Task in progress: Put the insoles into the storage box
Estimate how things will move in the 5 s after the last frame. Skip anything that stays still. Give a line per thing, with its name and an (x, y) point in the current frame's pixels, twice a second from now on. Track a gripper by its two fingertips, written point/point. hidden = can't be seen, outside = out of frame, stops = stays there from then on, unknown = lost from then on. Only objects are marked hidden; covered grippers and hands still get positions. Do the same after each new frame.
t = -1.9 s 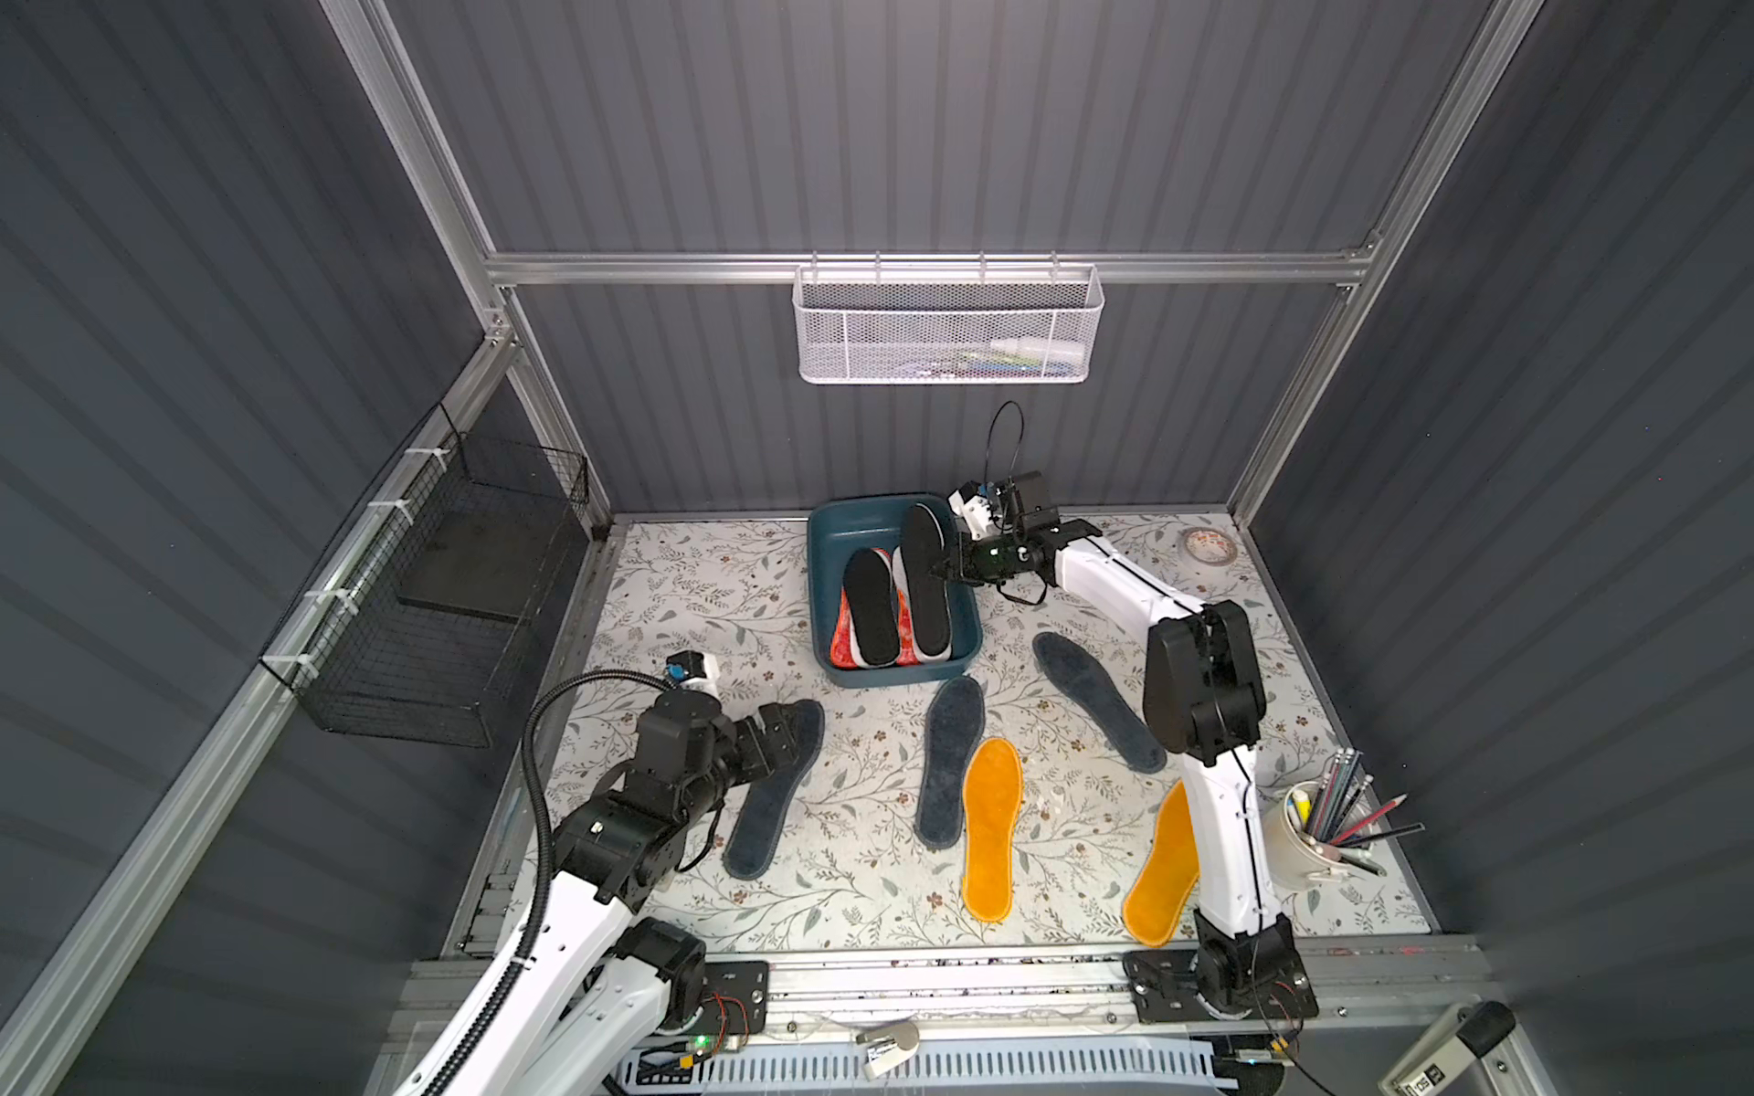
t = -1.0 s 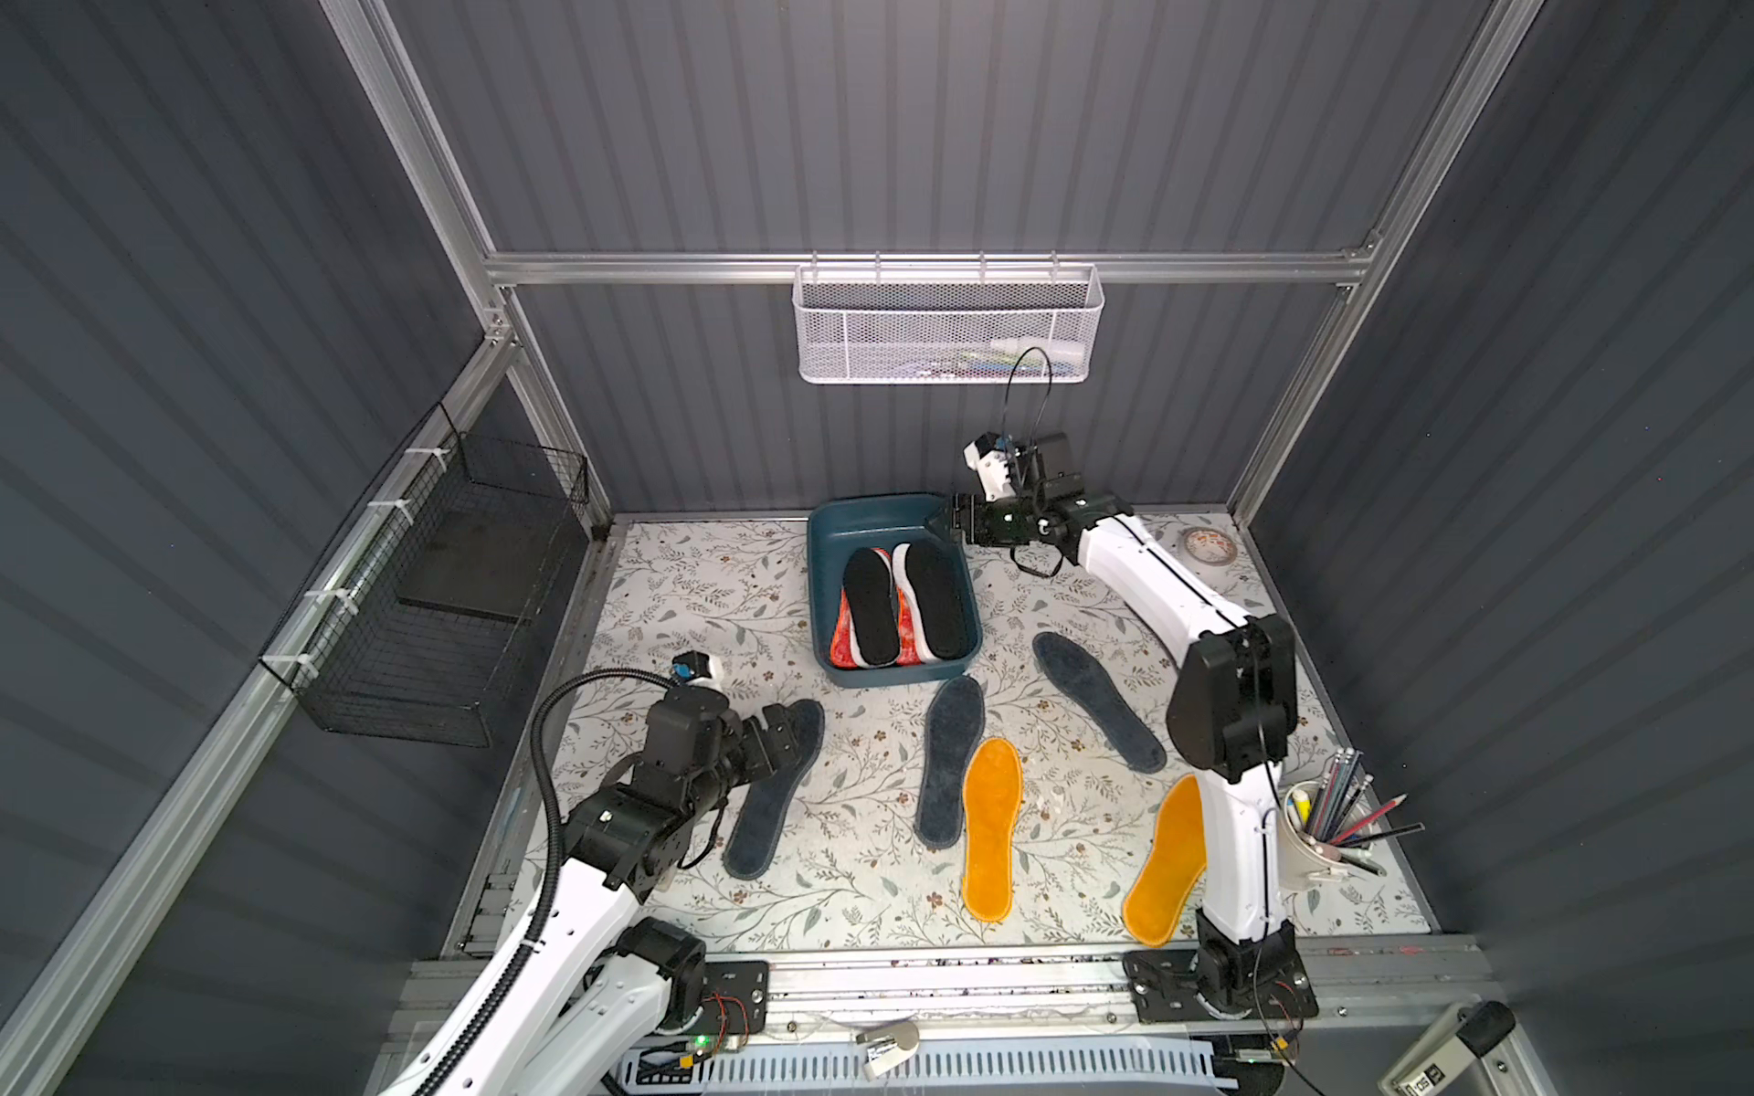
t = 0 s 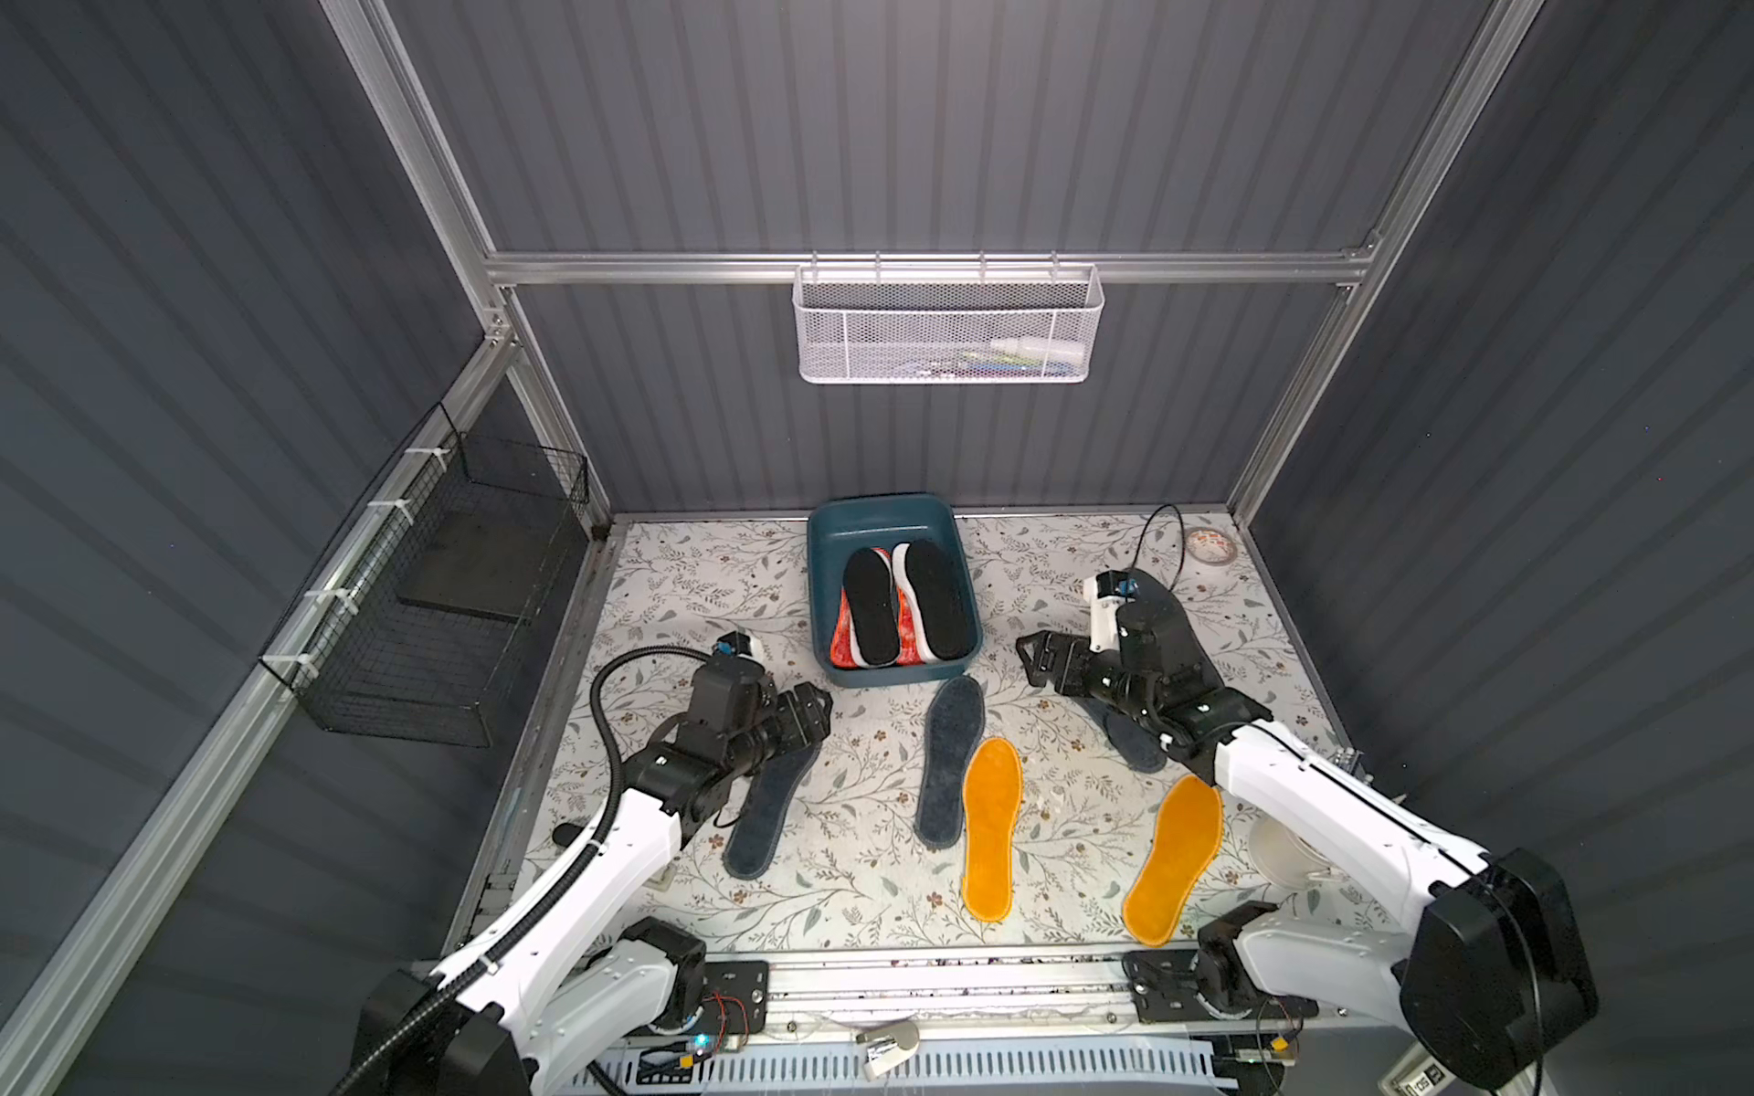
blue-grey insole: (948, 762) (948, 762) (948, 762) (948, 762) (948, 762) (940, 764) (930, 766) (919, 750) (926, 704) (932, 685) (935, 688)
robot's left gripper: (778, 719)/(831, 700) (844, 729)/(895, 722) (887, 723)/(934, 719) (909, 724)/(950, 724) (915, 730)/(941, 730) (918, 733)/(920, 733) (906, 734)/(908, 734) (899, 723)/(900, 723) (900, 676)/(901, 676) (901, 661)/(903, 661) (904, 661)/(905, 660)
robot's right gripper: (1019, 641)/(1075, 647) (1043, 646)/(1100, 657) (1056, 661)/(1113, 675) (1059, 667)/(1116, 681) (1066, 670)/(1123, 686) (1066, 670)/(1122, 686) (1064, 668)/(1118, 685) (1060, 671)/(1113, 687) (1026, 662)/(1062, 665) (976, 681)/(993, 678) (940, 680)/(945, 679)

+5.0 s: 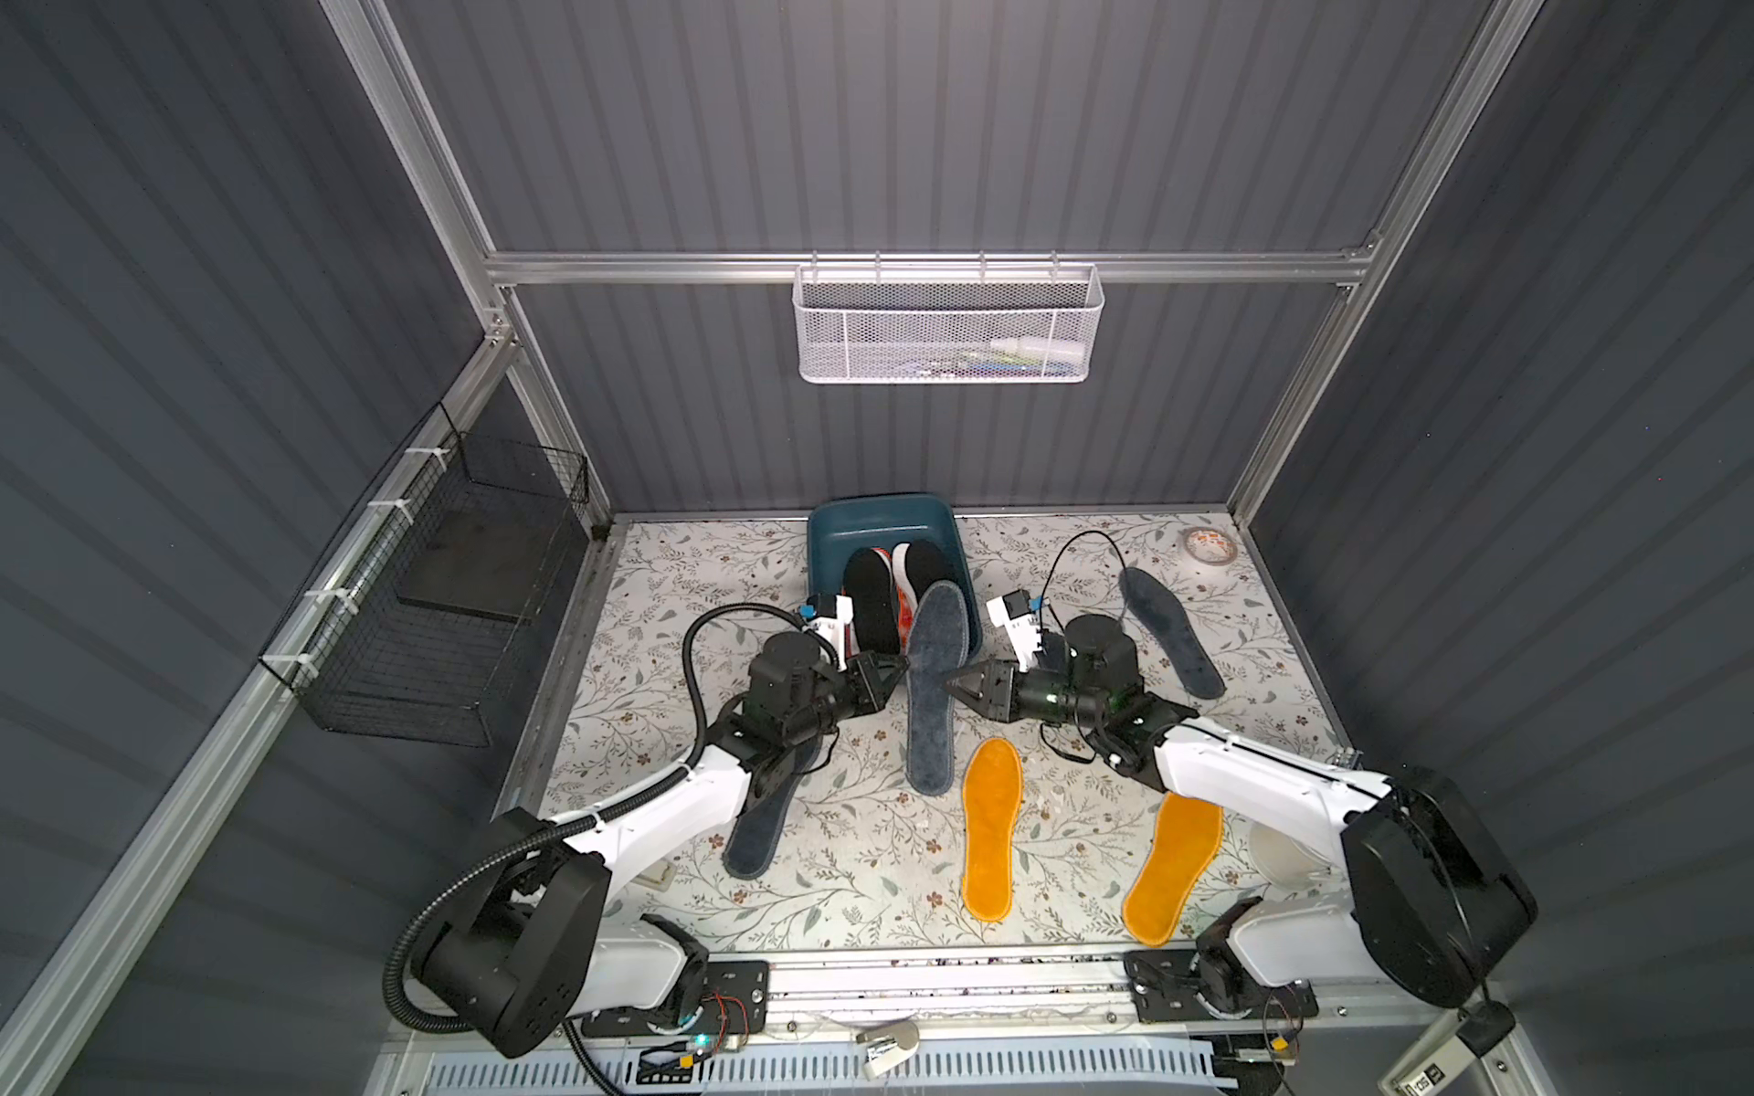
blue-grey insole: (935, 688) (940, 660) (926, 615) (895, 564) (880, 566) (868, 583) (875, 602) stops
robot's left gripper: (904, 661)/(905, 660) (898, 660)/(907, 657) (830, 658)/(883, 650) (763, 693)/(825, 681) (756, 710)/(821, 697) (762, 710)/(827, 697) (763, 710)/(827, 697) (763, 710)/(827, 697) (769, 700)/(834, 689) (778, 694)/(843, 685) (783, 687)/(847, 679)
robot's right gripper: (940, 680)/(945, 679) (944, 675)/(944, 675) (938, 603)/(938, 603) (899, 553)/(899, 553) (883, 549)/(883, 549) (873, 569)/(873, 570) (870, 585)/(885, 588) (876, 553)/(915, 556) (1000, 598)/(1048, 603) (1076, 696)/(1128, 718) (1064, 708)/(1111, 735)

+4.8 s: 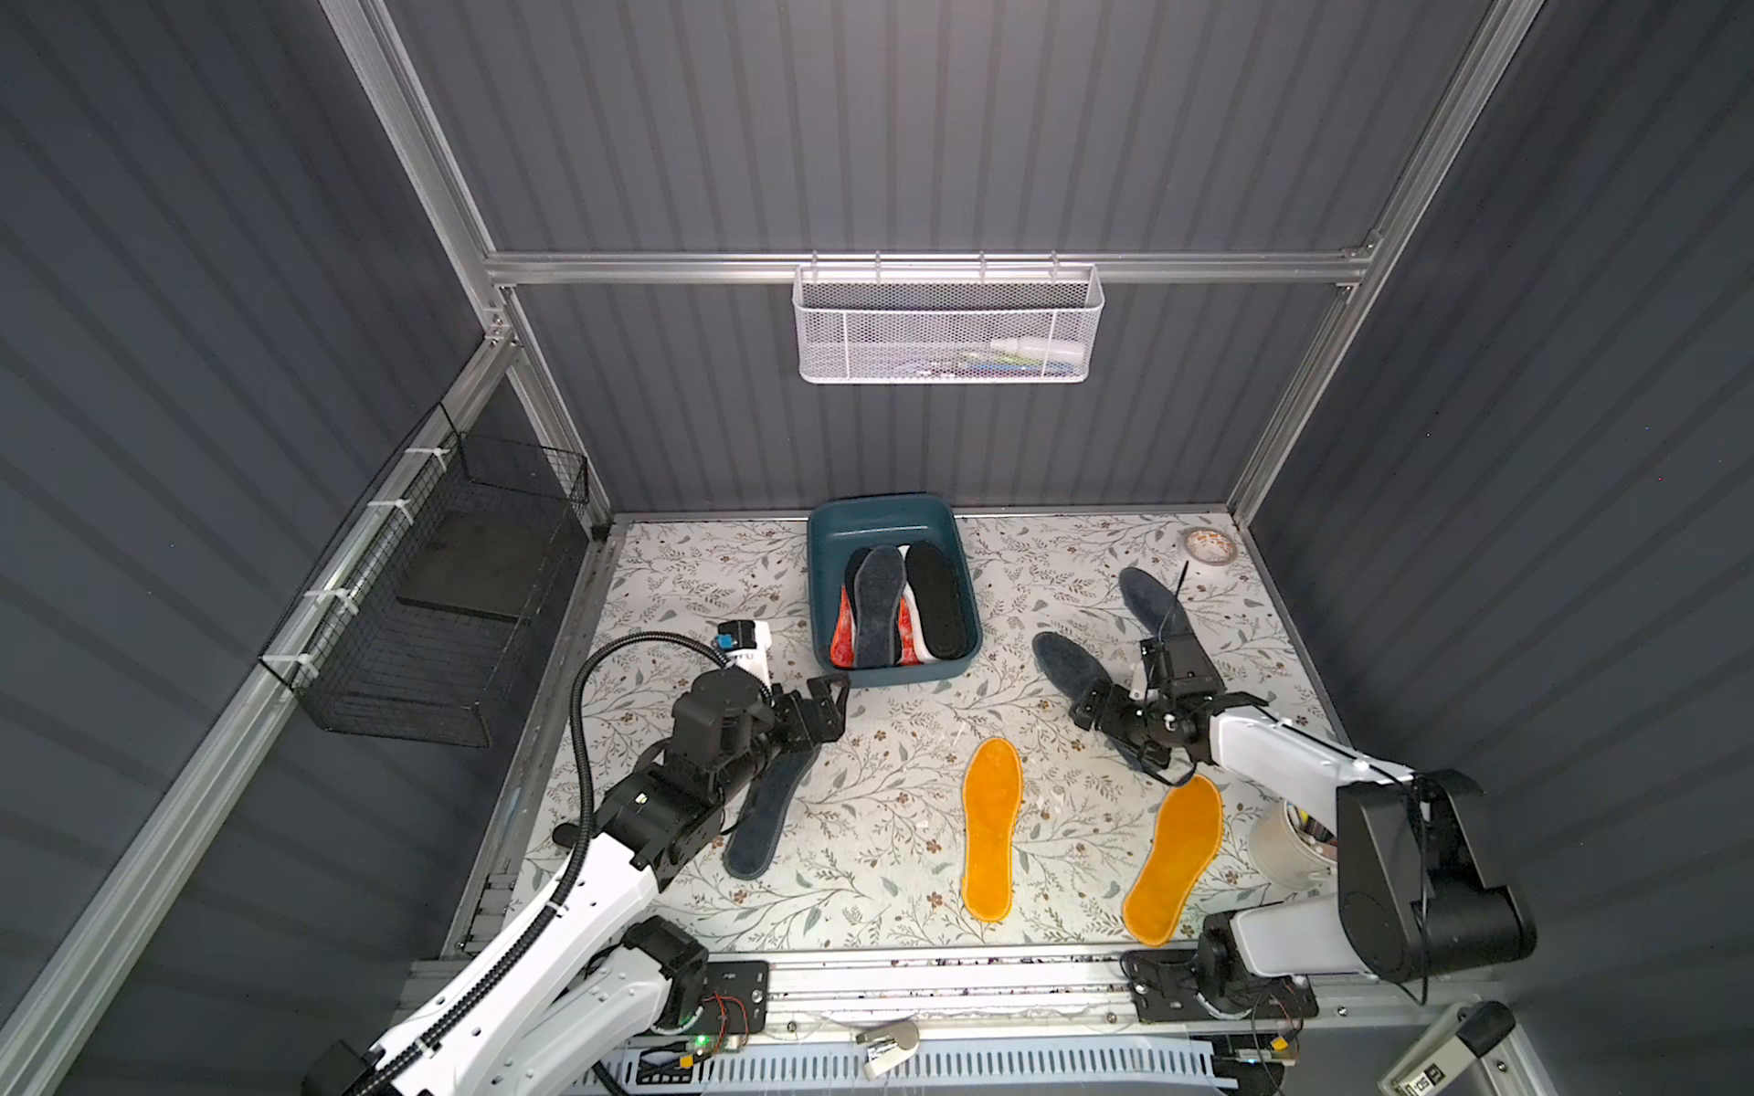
blue-grey insole: (1096, 701) (1092, 700) (1088, 699) (1085, 699) (1084, 699) (1080, 700) (1071, 703) (1069, 704) (1069, 704) (1064, 696) (1062, 675)
robot's right gripper: (1072, 707)/(1121, 733) (1028, 709)/(1073, 732) (1084, 664)/(1119, 679) (1082, 664)/(1114, 678) (1076, 674)/(1099, 684) (1070, 682)/(1093, 692) (1075, 680)/(1103, 692) (1072, 684)/(1100, 696) (1068, 697)/(1094, 707) (1074, 702)/(1075, 702) (1086, 663)/(1086, 663)

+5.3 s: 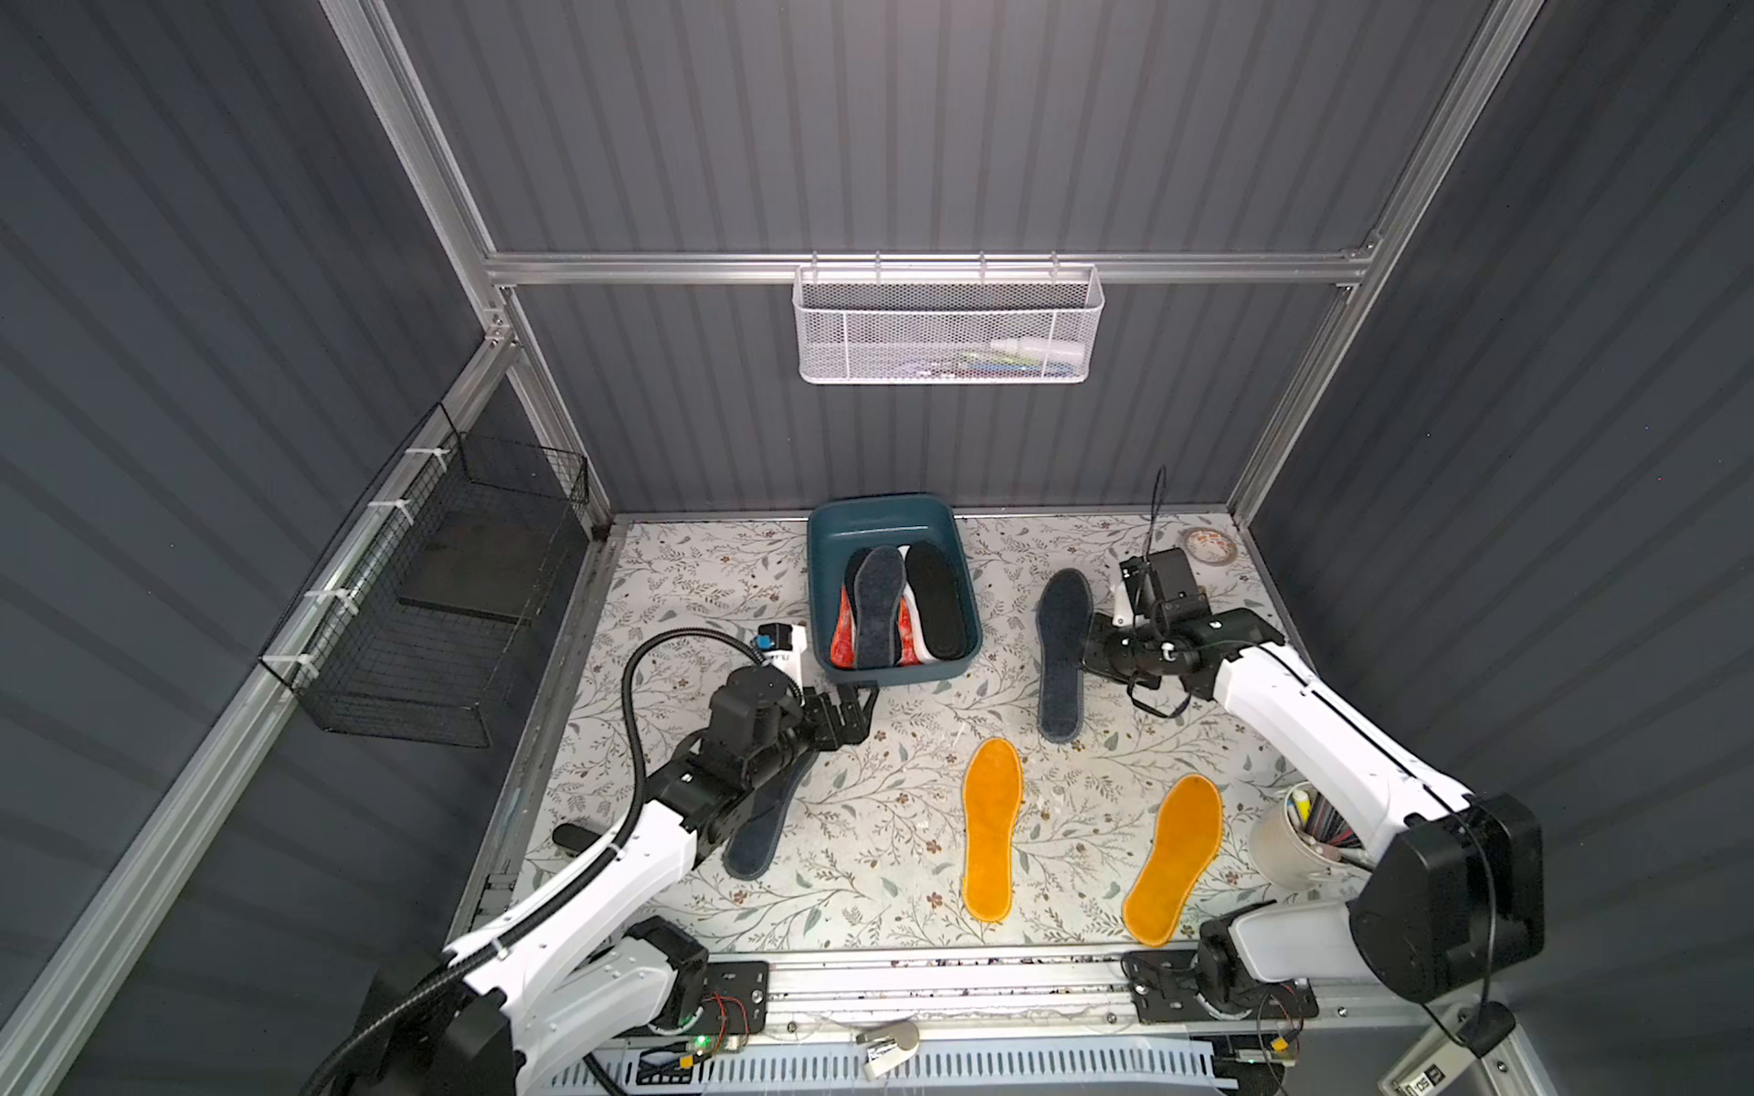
blue-grey insole: (1063, 652) (978, 649) (913, 655) (893, 645) (890, 642) (898, 642) (902, 636) (938, 581) (937, 572) (930, 584) (932, 597)
robot's left gripper: (816, 691)/(876, 686) (879, 667)/(915, 659) (891, 653)/(915, 644) (893, 630)/(895, 629) (894, 624)/(895, 623) (896, 622)/(897, 621) (896, 626)/(896, 615) (838, 612)/(878, 603) (769, 658)/(829, 646) (761, 673)/(823, 659) (760, 677)/(821, 662)
robot's right gripper: (1080, 653)/(1080, 653) (1001, 649)/(1001, 649) (935, 653)/(935, 653) (920, 663)/(931, 664) (939, 630)/(956, 633) (914, 623)/(925, 627) (915, 612)/(915, 612) (960, 552)/(960, 552) (948, 541)/(948, 541) (939, 560)/(939, 560) (932, 558)/(955, 565)

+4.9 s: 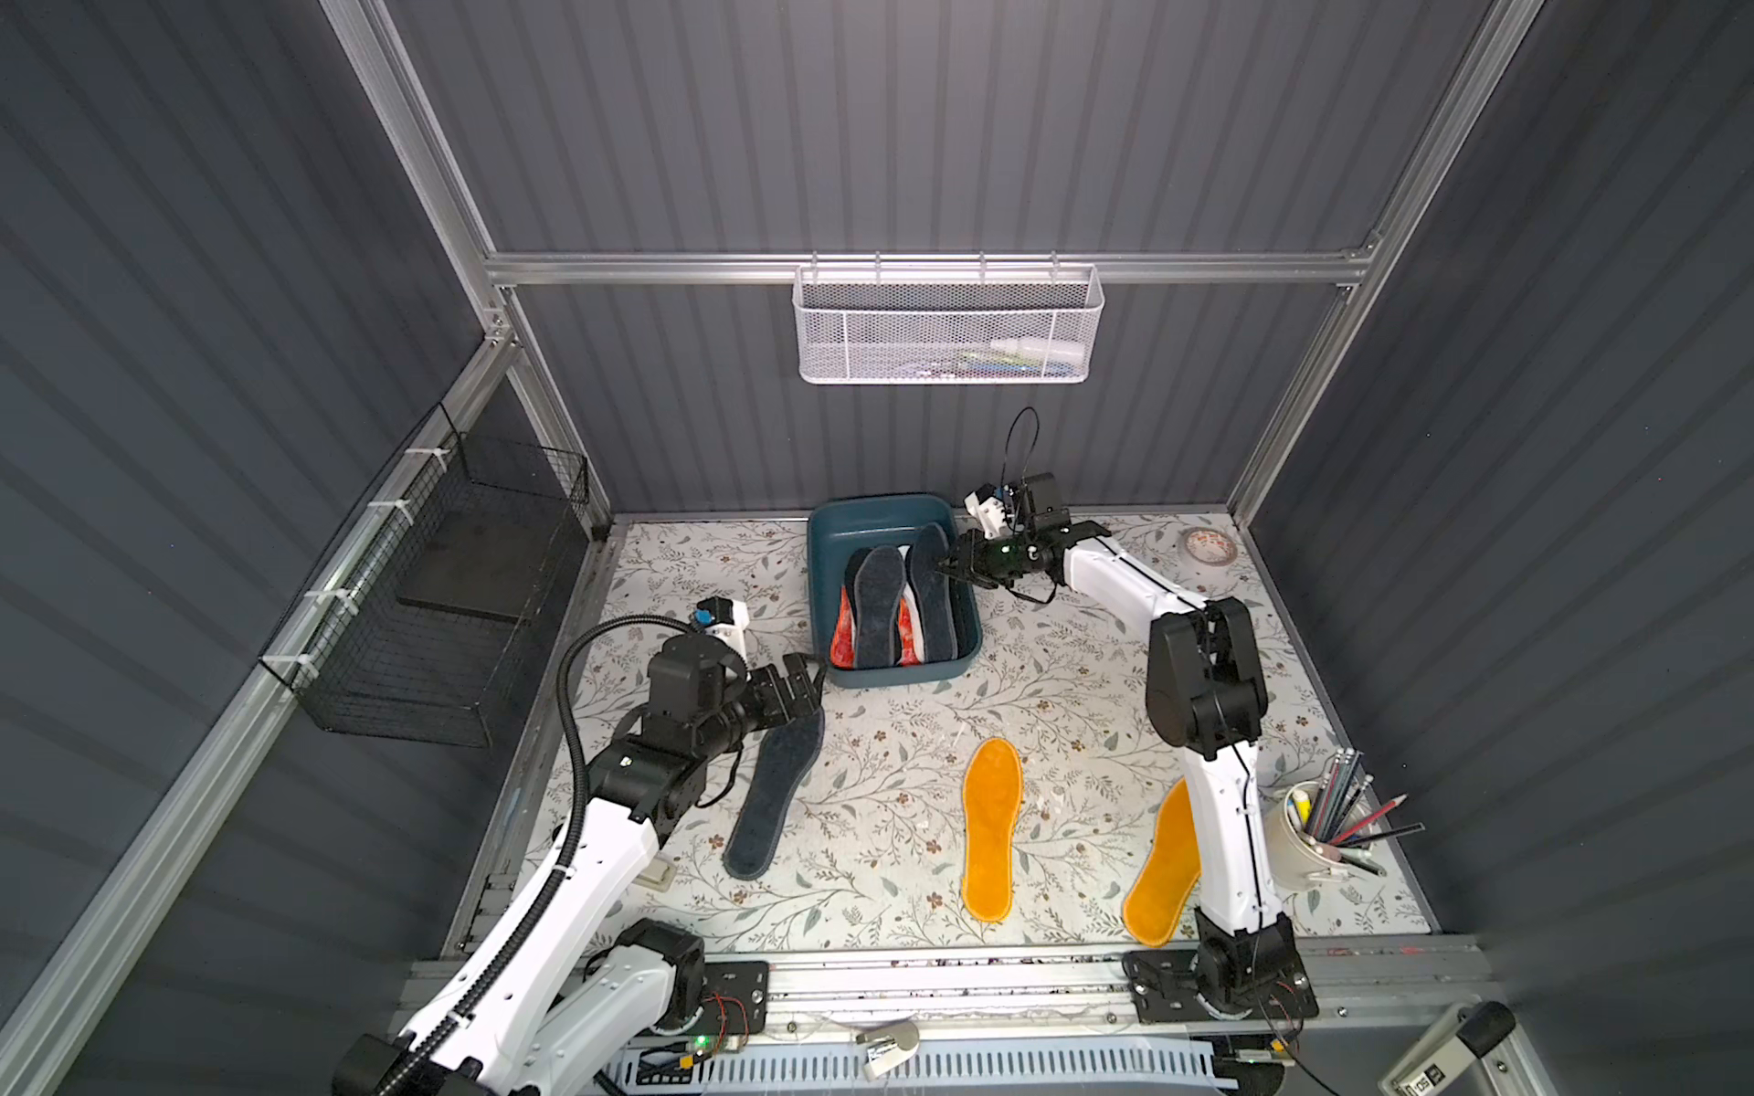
yellow insole: (992, 827) (992, 827) (992, 827) (992, 827) (992, 827) (992, 827) (967, 804) (965, 803) (956, 798) (955, 781) (962, 751)
robot's left gripper: (761, 676)/(823, 661) (751, 681)/(813, 662) (802, 709)/(858, 694) (908, 768)/(960, 769) (942, 776)/(981, 780) (947, 790)/(978, 795) (924, 767)/(949, 769) (931, 778)/(954, 779) (935, 774)/(940, 775) (926, 750)/(927, 750) (944, 728)/(945, 728)
robot's right gripper: (935, 562)/(947, 566) (951, 531)/(994, 536) (1028, 610)/(1081, 618) (1071, 678)/(1131, 695) (1079, 699)/(1138, 719) (1082, 703)/(1141, 725) (1081, 703)/(1139, 725) (1081, 704)/(1137, 727) (1082, 703)/(1139, 726) (1077, 703)/(1132, 725) (1046, 690)/(1086, 704)

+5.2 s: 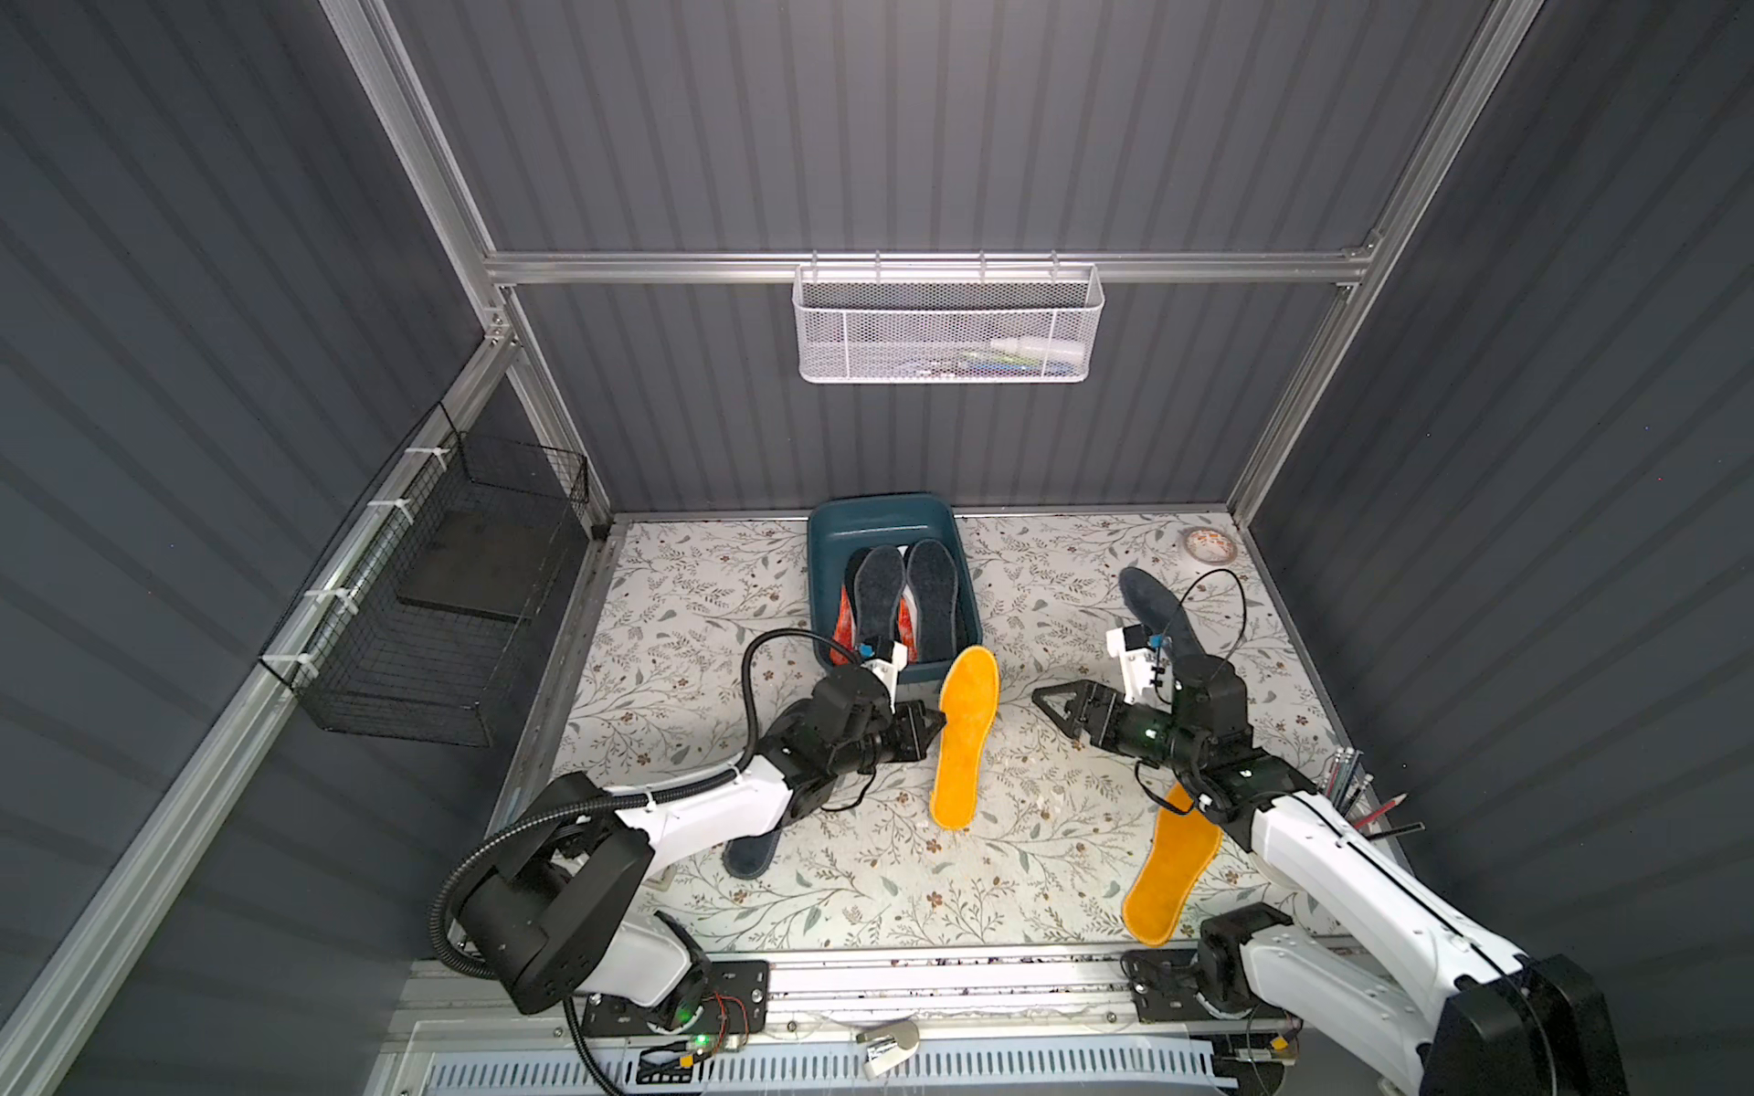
yellow insole: (965, 737) (978, 715) (988, 714) (988, 675) (973, 632) (960, 635) (948, 639) (937, 647) (929, 644) (913, 628) (913, 630)
robot's left gripper: (942, 718)/(944, 718) (966, 704)/(967, 704) (970, 702)/(970, 701) (936, 687)/(972, 688) (827, 665)/(892, 670) (867, 674)/(925, 700) (898, 661)/(919, 672) (925, 668)/(944, 682) (924, 659)/(925, 660) stops
robot's right gripper: (1036, 695)/(1064, 704) (1016, 698)/(1035, 702) (1004, 698)/(1004, 698) (1005, 646)/(1005, 646) (977, 589)/(977, 589) (960, 608)/(960, 608) (948, 630)/(948, 630) (943, 626)/(943, 625) (955, 627)/(958, 620) (959, 630)/(962, 622) (924, 626)/(924, 625)

